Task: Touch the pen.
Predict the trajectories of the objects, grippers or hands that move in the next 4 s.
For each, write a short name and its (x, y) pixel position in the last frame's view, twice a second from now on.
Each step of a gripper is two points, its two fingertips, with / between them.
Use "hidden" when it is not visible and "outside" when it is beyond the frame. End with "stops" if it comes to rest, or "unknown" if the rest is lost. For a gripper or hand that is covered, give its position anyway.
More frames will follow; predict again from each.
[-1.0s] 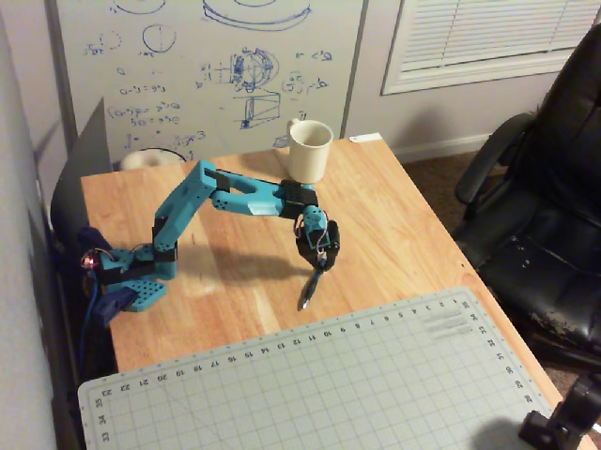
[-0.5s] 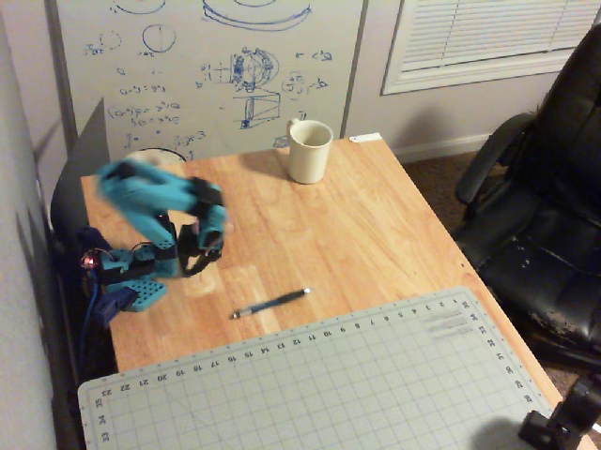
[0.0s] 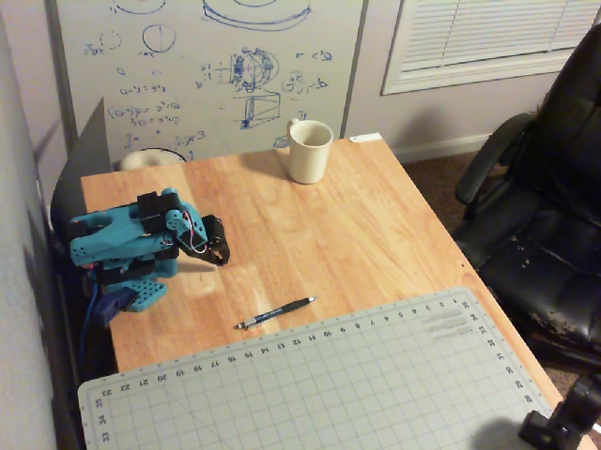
black gripper: (222, 265)/(225, 262) (222, 265)/(225, 262) (222, 265)/(225, 262) (231, 252)/(235, 249) (248, 229)/(251, 227) (276, 256)/(281, 254) (307, 294)/(314, 293) (305, 302)/(311, 301) (304, 302)/(311, 301)

